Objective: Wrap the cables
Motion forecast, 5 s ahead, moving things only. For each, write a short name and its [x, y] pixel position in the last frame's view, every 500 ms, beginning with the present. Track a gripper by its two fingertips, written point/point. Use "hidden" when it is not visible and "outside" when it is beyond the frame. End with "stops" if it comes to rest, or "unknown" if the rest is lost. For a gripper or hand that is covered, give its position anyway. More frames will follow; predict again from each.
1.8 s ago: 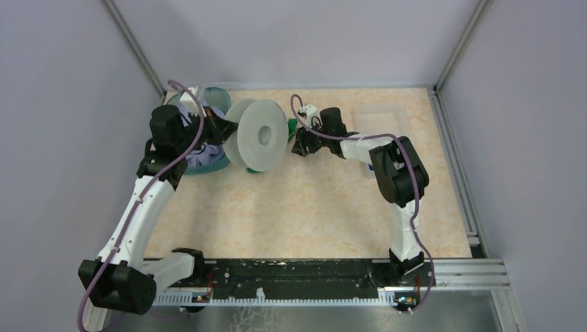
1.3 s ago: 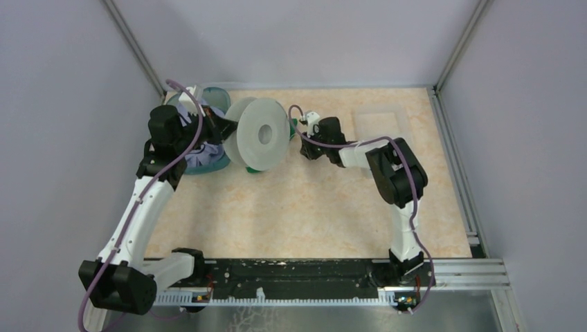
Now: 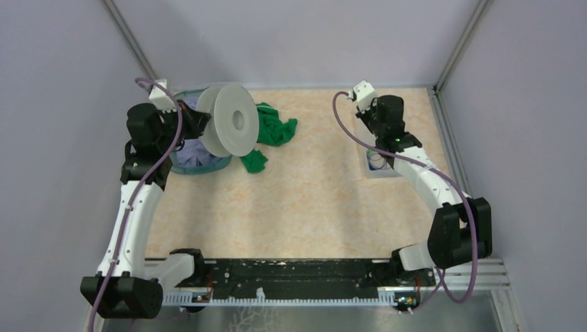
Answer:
white plastic spool: [228, 120] [224, 119] [222, 118] [219, 117] [216, 115] [214, 115] [212, 113] [210, 105] [196, 100] [177, 95] [209, 105]
thin white cable: [303, 115] [303, 113] [307, 112] [313, 112] [321, 112] [329, 113] [336, 116] [341, 116] [334, 120] [327, 124] [330, 139]
robot's left gripper: [209, 114]/[209, 114] [203, 114]/[203, 114] [200, 112]/[200, 112] [198, 112]/[198, 112] [196, 110]/[196, 110] [193, 110]/[193, 110] [191, 108]/[191, 108] [188, 100]/[188, 100] [174, 93]/[174, 93] [154, 89]/[154, 89] [196, 88]/[196, 88]
robot's right gripper: [373, 112]/[376, 111] [389, 115]/[393, 111] [406, 115]/[413, 109] [419, 118]/[427, 111] [439, 122]/[450, 113] [460, 128]/[473, 121] [483, 139]/[497, 132] [498, 146]/[514, 139] [487, 157]/[502, 150] [468, 160]/[484, 152] [415, 149]/[432, 137]

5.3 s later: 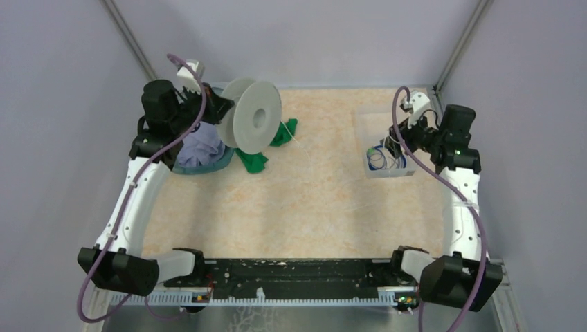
white plastic spool: [249, 116] [279, 141] [286, 144] [284, 152] [273, 142] [263, 138] [255, 137] stops
thin white cable: [335, 152] [343, 165] [338, 170] [329, 162] [321, 155] [316, 153] [312, 152] [311, 151] [310, 149] [309, 146] [310, 144]
robot's left gripper: [233, 101]/[233, 101] [273, 128]/[273, 128] [280, 129]/[280, 129] [277, 138]/[277, 138] [265, 130]/[265, 130] [244, 121]/[244, 121] [247, 125]/[248, 125] [247, 125]/[249, 125] [243, 122]/[254, 124] [248, 98]/[267, 104] [312, 116]/[321, 123]
robot's right gripper: [381, 141]/[397, 129] [344, 142]/[355, 128] [331, 148]/[337, 133] [328, 152]/[335, 141] [328, 154]/[336, 144] [329, 156]/[336, 146] [329, 155]/[337, 146] [327, 153]/[335, 145] [325, 151]/[334, 143] [325, 143]/[334, 136] [328, 137]/[339, 133]

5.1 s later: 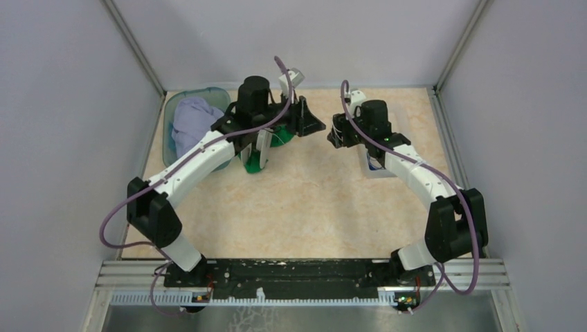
robot's left gripper: [318, 121]/[325, 126] [329, 119]/[334, 121] [331, 120]/[334, 121] [333, 123]/[333, 123] [329, 127]/[329, 127] [325, 124]/[326, 125] [329, 128]/[332, 130] [330, 129]/[333, 131] [334, 134]/[336, 134] [338, 137]/[339, 137] [340, 138]/[340, 138]

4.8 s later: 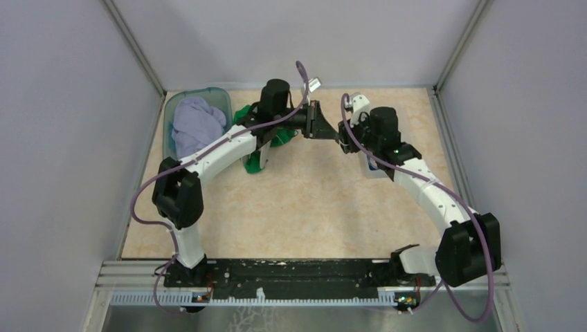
thin white cable: [314, 146] [316, 146] [317, 143] [324, 141] [326, 141] [323, 144] [322, 146] [323, 148] [322, 147] stops
robot's left gripper: [340, 137]/[340, 137] [337, 140]/[337, 140] [330, 133]/[330, 133] [323, 131]/[323, 131] [318, 128]/[318, 128] [319, 145]/[320, 146] [318, 145]/[325, 154] [335, 139]/[340, 155] [339, 150]/[339, 150] [315, 137]/[315, 137] [296, 138]/[296, 138]
robot's right gripper: [336, 138]/[345, 133] [339, 138]/[348, 133] [348, 135]/[357, 130] [358, 136]/[369, 131] [357, 139]/[367, 134] [354, 133]/[358, 130] [352, 129]/[355, 127] [342, 138]/[345, 136] [346, 142]/[349, 140] [366, 143]/[373, 138] [376, 148]/[395, 140]

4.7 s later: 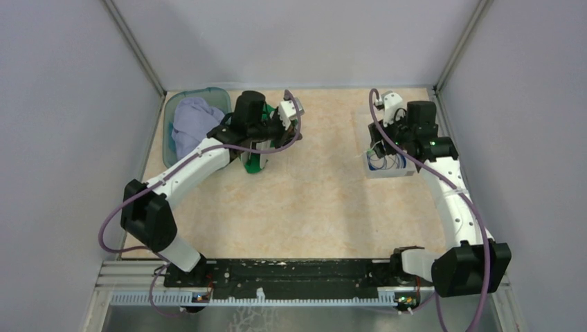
white plastic spool: [258, 138] [258, 138] [258, 138] [258, 138] [258, 138] [258, 138] [258, 138] [258, 138] [262, 131] [273, 117] [283, 115]
thin white cable: [321, 144] [316, 144] [312, 145] [307, 145] [307, 146] [307, 148] [301, 147] [298, 147] [299, 144] [299, 138] [295, 134]
robot's left gripper: [303, 137]/[303, 137] [283, 130]/[283, 130] [297, 143]/[297, 143] [313, 145]/[313, 145] [318, 141]/[318, 141] [316, 143]/[326, 155] [282, 121]/[297, 142] [235, 130]/[249, 140] [248, 136]/[248, 136] [260, 110]/[260, 110] [272, 114]/[272, 114]
robot's right gripper: [372, 145]/[387, 137] [392, 148]/[413, 143] [358, 143]/[373, 138] [342, 124]/[349, 127] [340, 119]/[348, 121] [344, 114]/[354, 114] [335, 119]/[345, 118] [313, 129]/[323, 125] [307, 125]/[317, 121] [293, 130]/[304, 123] [285, 142]/[300, 126]

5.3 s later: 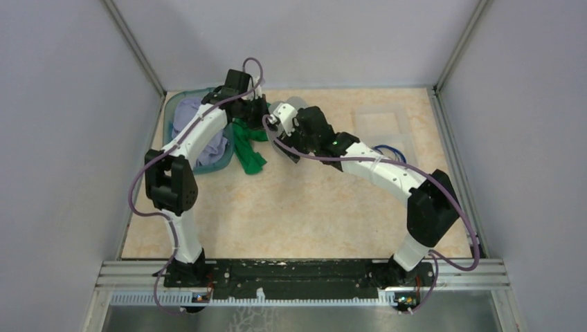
white plastic spool: [286, 123] [287, 121] [275, 123] [265, 119] [267, 119] [265, 123] [251, 115] [252, 114] [254, 112] [264, 115] [268, 118]
thin white cable: hidden hidden [294, 125] [290, 121] [295, 124] [306, 120] [325, 115] [338, 115] [317, 130] [305, 139] [304, 139]
robot's left gripper: [276, 128]/[276, 128] [275, 125]/[275, 125] [265, 127]/[265, 127] [248, 124]/[248, 124] [250, 127]/[250, 127] [247, 127]/[247, 127] [231, 118]/[231, 118] [234, 118]/[234, 118] [237, 110]/[237, 110] [249, 118]/[249, 118] [253, 124]/[253, 124]
robot's right gripper: [287, 149]/[302, 130] [291, 140]/[300, 129] [284, 155]/[297, 136] [293, 130]/[308, 115] [300, 140]/[314, 131] [321, 134]/[322, 134] [396, 114]/[397, 114] [410, 119]/[410, 119] [358, 127]/[358, 127] [326, 159]/[333, 151] [315, 150]/[325, 140]

